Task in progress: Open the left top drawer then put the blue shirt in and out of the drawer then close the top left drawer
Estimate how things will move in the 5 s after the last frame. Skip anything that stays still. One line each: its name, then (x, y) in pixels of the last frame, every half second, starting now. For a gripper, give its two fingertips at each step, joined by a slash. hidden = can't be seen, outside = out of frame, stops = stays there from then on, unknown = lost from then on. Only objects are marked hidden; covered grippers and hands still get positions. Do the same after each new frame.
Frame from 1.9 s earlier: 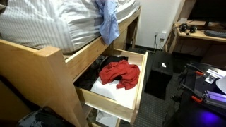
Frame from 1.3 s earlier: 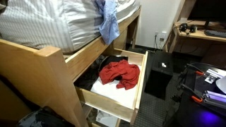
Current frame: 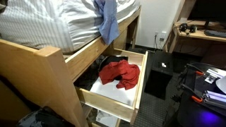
gripper: outside (142, 3)/outside (151, 2)/outside outside (163, 2)/(164, 1) (162, 21)/(163, 18) (162, 21)/(162, 17) (172, 41)/(171, 38) (169, 44)/(169, 41) (155, 57)/(159, 53) (155, 59)/(160, 55)

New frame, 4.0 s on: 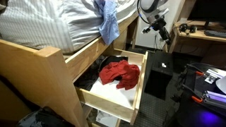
light wooden drawer with red garment: (113, 80) (113, 80) (113, 80) (113, 80) (111, 79) (104, 77) (95, 74) (94, 74) (92, 74) (91, 73) (89, 72)
gripper: (169, 44)/(169, 41) (155, 57)/(159, 53) (155, 59)/(160, 55) (148, 65)/(155, 62) (148, 66)/(155, 62) (139, 64)/(146, 62) (133, 65)/(142, 62) (131, 65)/(139, 63) (126, 65)/(134, 63) (125, 65)/(133, 63) (123, 64)/(131, 63)

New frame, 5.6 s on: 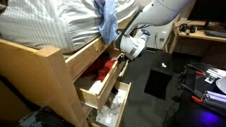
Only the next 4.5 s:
light wooden drawer with red garment: (87, 72) (86, 71) (81, 70) (79, 69) (79, 69) (78, 69) (77, 69) (77, 68) (75, 68) (74, 68)
gripper: (120, 63)/(128, 62) (119, 63)/(128, 63) (116, 61)/(124, 61) (116, 61)/(124, 61) (113, 59)/(122, 59) (113, 60)/(122, 60) (112, 58)/(120, 59) (111, 59)/(120, 59) (108, 61)/(115, 62) (117, 64)/(125, 63)

